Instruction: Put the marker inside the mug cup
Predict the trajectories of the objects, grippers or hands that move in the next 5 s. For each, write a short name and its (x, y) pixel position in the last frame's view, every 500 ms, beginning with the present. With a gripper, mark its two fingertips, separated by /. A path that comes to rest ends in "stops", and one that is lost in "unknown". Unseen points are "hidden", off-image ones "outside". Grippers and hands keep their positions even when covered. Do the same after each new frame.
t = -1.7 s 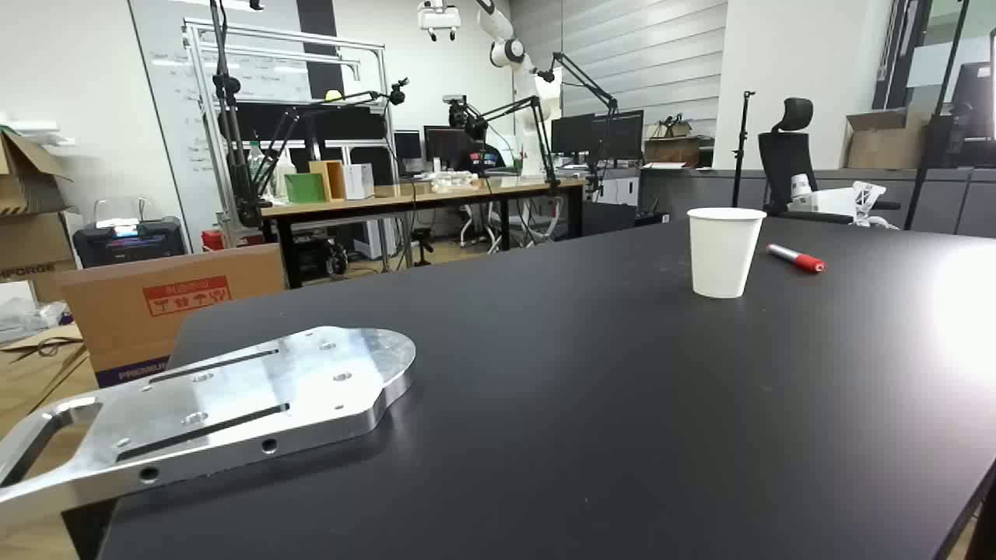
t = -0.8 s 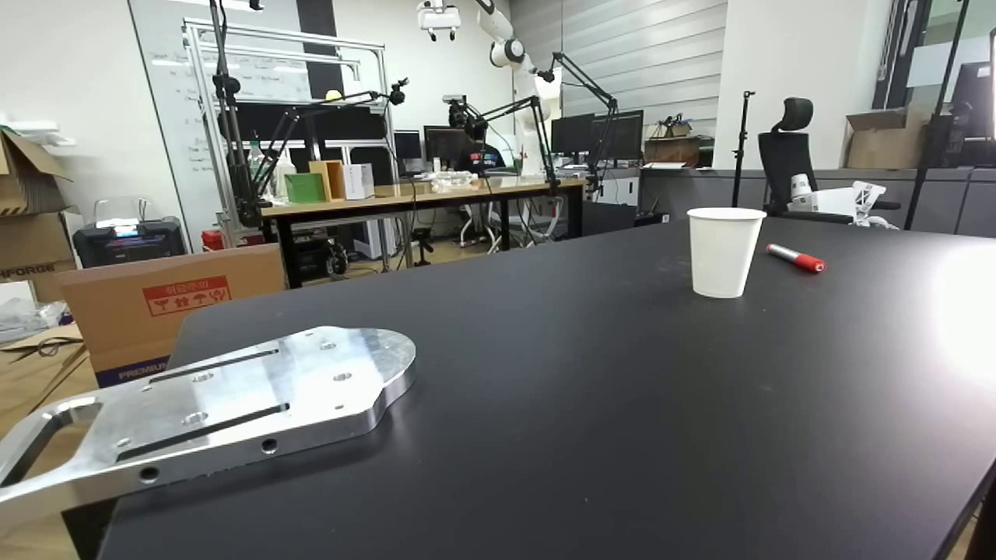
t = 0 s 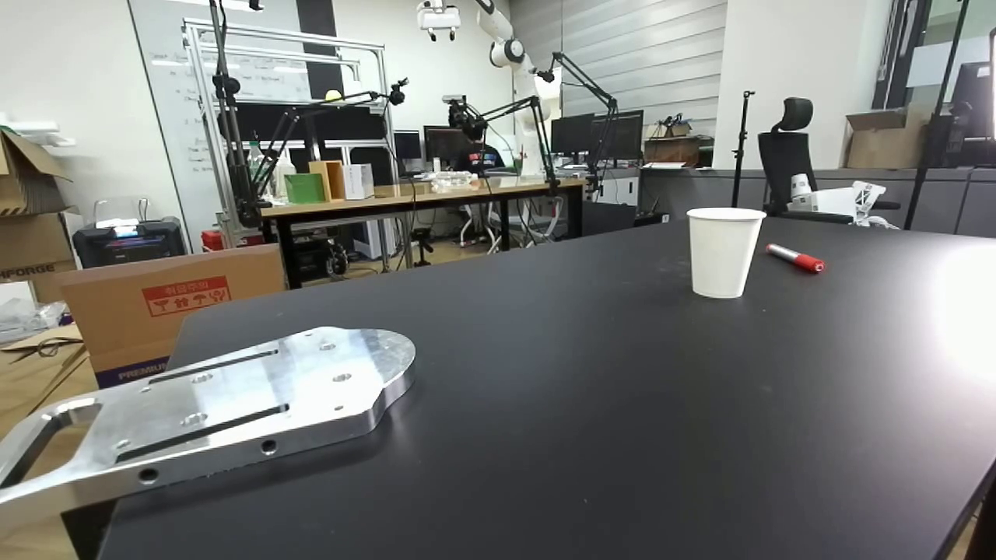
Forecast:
gripper: outside outside outside outside/(952, 40) (897, 85)/(840, 87) (830, 109)/(774, 112) (825, 131)/(768, 134) (842, 177)/(785, 179) (844, 198)/(788, 201) (842, 208)/(785, 209) (835, 247)/(776, 245)

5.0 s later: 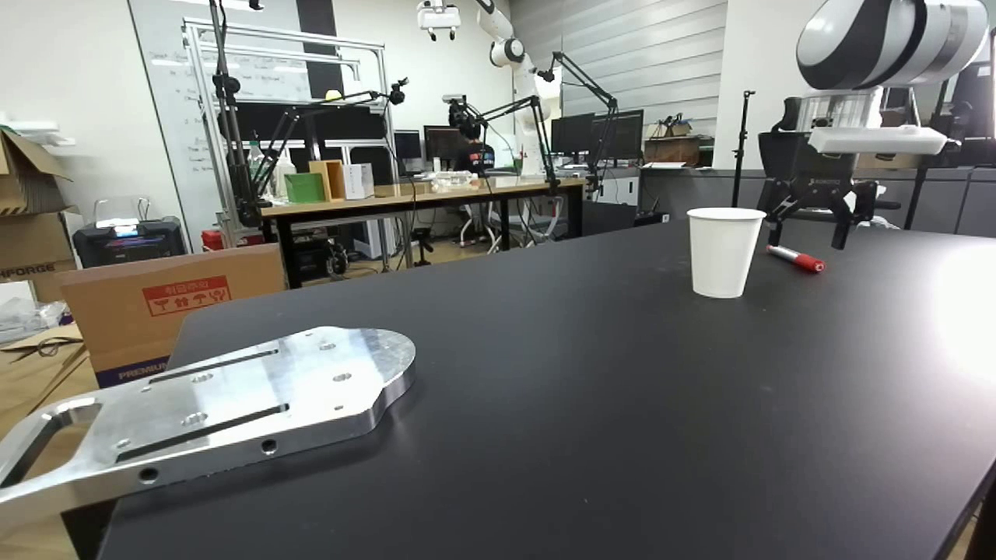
red-capped marker: (795, 258) (795, 258) (802, 258) (818, 246) (835, 232) (790, 196) (746, 159) (729, 148) (716, 142) (715, 147) (723, 166)
gripper: (835, 247)/(776, 245) (824, 267)/(779, 265) (813, 266)/(798, 265) (852, 263)/(835, 265) (858, 238)/(839, 241) (802, 197)/(784, 198) (754, 157)/(736, 158) (737, 124)/(718, 126) (723, 127)/(703, 130) (728, 138)/(707, 141) (732, 151)/(712, 154)

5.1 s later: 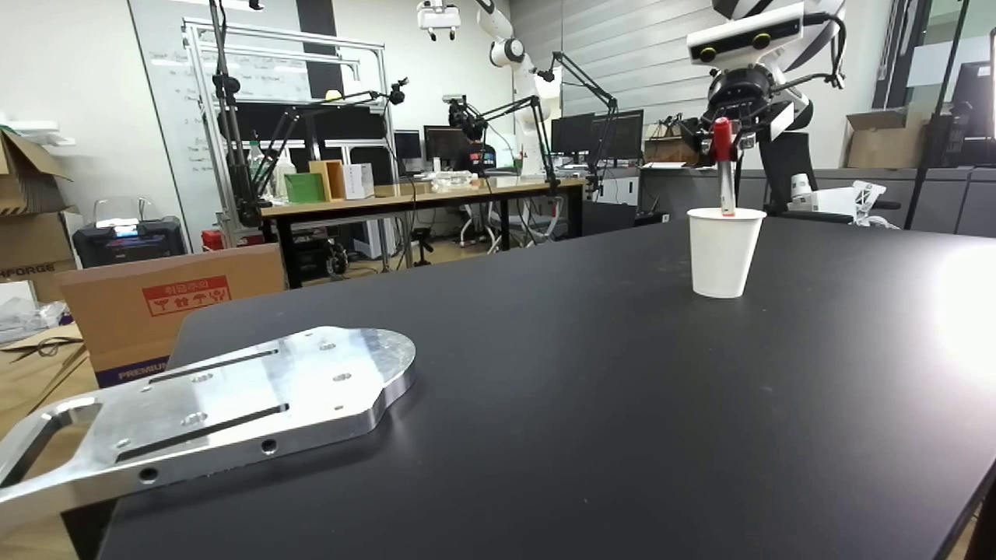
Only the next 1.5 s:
red-capped marker: (725, 171) (722, 204) (720, 226) (716, 238)
gripper: (734, 159)/(714, 161) (730, 192)/(711, 194) (735, 190)/(695, 193) (745, 151)/(673, 156)

